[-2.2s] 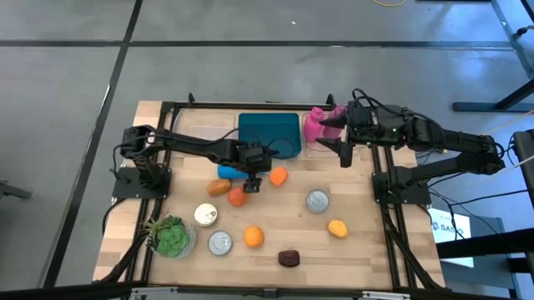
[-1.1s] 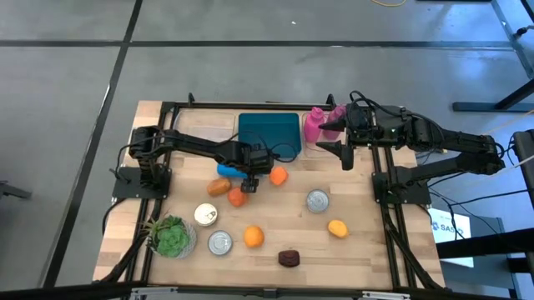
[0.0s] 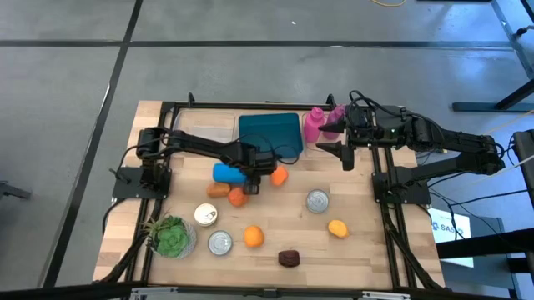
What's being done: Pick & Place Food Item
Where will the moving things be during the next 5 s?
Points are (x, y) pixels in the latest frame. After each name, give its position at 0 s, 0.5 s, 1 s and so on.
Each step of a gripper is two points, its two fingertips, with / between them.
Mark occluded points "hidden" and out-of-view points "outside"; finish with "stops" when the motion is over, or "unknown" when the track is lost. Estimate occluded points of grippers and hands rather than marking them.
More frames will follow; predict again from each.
blue water bottle: (235, 173) (251, 164) (270, 149) (297, 150) (305, 146) (305, 147) (305, 147) (304, 149) (303, 151) (301, 153) (300, 154)
robot's left gripper: (259, 169)/(258, 177) (269, 164)/(270, 173) (290, 129)/(292, 140) (313, 126)/(313, 137) (315, 122)/(315, 133) (316, 124)/(316, 135) (317, 125)/(316, 136) (317, 129)/(316, 140) stops
robot's right gripper: (315, 145)/(318, 129) (316, 142)/(319, 126) (334, 128)/(334, 112) (323, 128)/(323, 110) (321, 131)/(319, 116) (312, 131)/(311, 116) (309, 129)/(309, 115) (308, 126)/(308, 119) (306, 136)/(306, 126) stops

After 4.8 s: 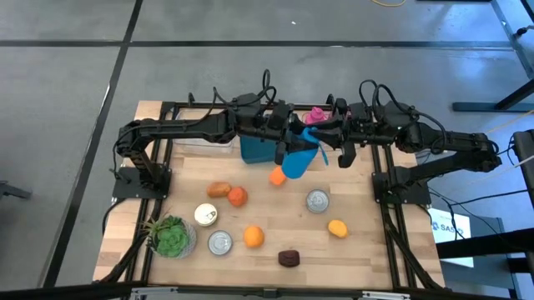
blue water bottle: (300, 153) (300, 156) (305, 152) (341, 136) (360, 133) (370, 127) (359, 127) (350, 129) stops
robot's left gripper: (315, 132)/(314, 142) (315, 123)/(314, 138) (310, 117)/(308, 133) (271, 106)/(274, 124) (251, 116)/(254, 134) (238, 122)/(240, 137) (237, 120)/(239, 135) stops
robot's right gripper: (306, 132)/(306, 128) (305, 135)/(305, 132) (311, 129)/(311, 126) (348, 112)/(349, 110) (367, 109)/(369, 107) (378, 101)/(381, 99) (358, 104)/(361, 103) (354, 108)/(357, 107) (353, 112)/(356, 111) stops

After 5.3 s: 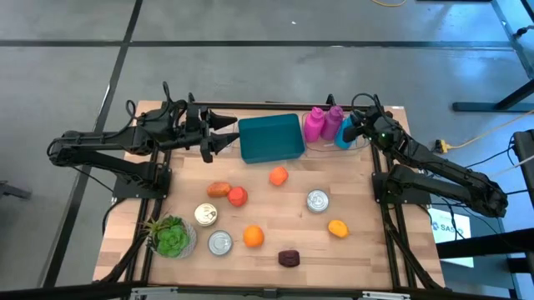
robot's left gripper: (236, 118)/(238, 132) (236, 118)/(238, 132) (236, 118)/(238, 132) (236, 119)/(238, 133) (236, 119)/(238, 133) (236, 120)/(238, 134) (236, 129)/(239, 143) stops
robot's right gripper: (350, 115)/(355, 113) (349, 116)/(355, 114) (347, 117)/(358, 113) (348, 117)/(360, 112) (348, 115)/(360, 110) (355, 99)/(367, 95) (353, 131)/(357, 123) (353, 147)/(355, 141) (357, 163)/(359, 157) (353, 194)/(354, 187) (352, 217)/(354, 212)

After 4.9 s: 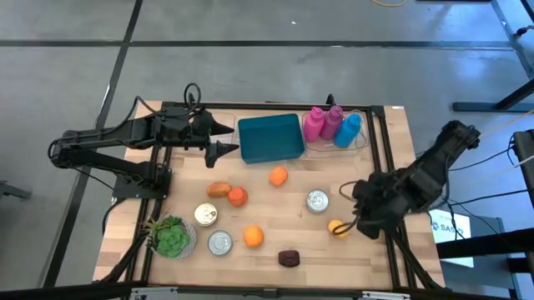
yellow mango: (337, 228) (337, 228) (337, 228) (337, 228) (335, 228) (332, 226) (329, 225) (319, 214) (307, 201) (296, 189) (287, 184)
robot's left gripper: (234, 129)/(238, 144) (232, 132)/(236, 147) (232, 134)/(236, 150) (232, 135)/(235, 151) (232, 136)/(235, 152) (232, 136)/(235, 152) (233, 140)/(234, 156) (240, 138)/(239, 157) (259, 148)/(255, 170) (273, 161)/(266, 183) (282, 172)/(271, 194)
robot's right gripper: (354, 214)/(355, 209) (347, 226)/(350, 221) (342, 236)/(346, 230) (337, 240)/(353, 226) (333, 234)/(347, 221) (335, 233)/(345, 224) (326, 232)/(333, 225) (308, 210)/(315, 205) (287, 194)/(289, 188) (288, 197)/(287, 191) (282, 193)/(280, 188)

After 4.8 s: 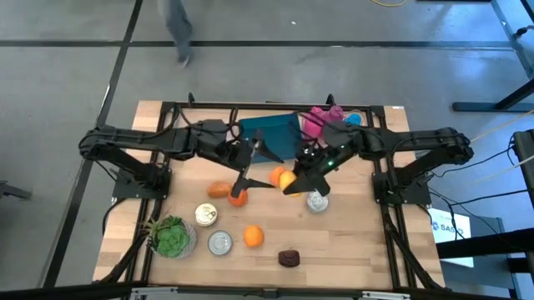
yellow mango: (290, 183) (284, 185) (282, 187) (276, 172) (270, 156) (264, 129) (265, 127) (259, 138) stops
robot's left gripper: (282, 164)/(273, 187) (286, 173)/(275, 195) (284, 183)/(274, 199) (281, 186)/(274, 197) (281, 177)/(276, 189) (265, 120)/(267, 129) (266, 121)/(269, 127) (260, 133)/(262, 139) (259, 134)/(261, 140) (256, 135)/(260, 142) (252, 131)/(259, 144)
robot's right gripper: (283, 192)/(281, 186) (278, 194)/(276, 188) (275, 194)/(272, 189) (275, 194)/(270, 187) (272, 187)/(267, 179) (296, 146)/(301, 136) (330, 136)/(337, 128) (331, 139)/(340, 131) (327, 143)/(336, 135) (327, 143)/(336, 134) (326, 148)/(335, 139)

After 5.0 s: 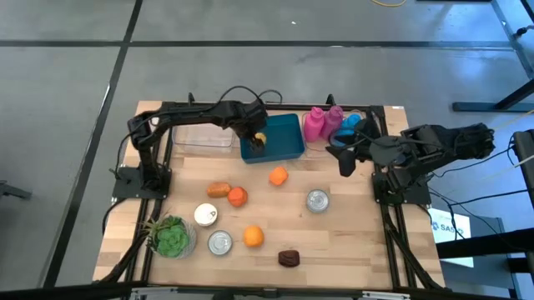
bright orange fruit: (278, 176) (278, 176) (278, 176) (278, 176) (280, 177) (296, 189) (292, 193) stops
robot's left gripper: (252, 131)/(259, 144) (246, 114)/(255, 127) (236, 119)/(242, 136) (231, 136)/(233, 153) (232, 140)/(233, 157) (231, 140)/(233, 156) (231, 139)/(233, 155) (230, 141)/(232, 157) stops
robot's right gripper: (326, 148)/(335, 139) (298, 165)/(307, 152) (275, 174)/(283, 162) (271, 179)/(282, 166) (272, 174)/(283, 162) (274, 186)/(285, 174) (276, 181)/(288, 169) (285, 188)/(299, 180) (285, 201)/(292, 187) (286, 197)/(289, 180) (286, 198)/(289, 182)

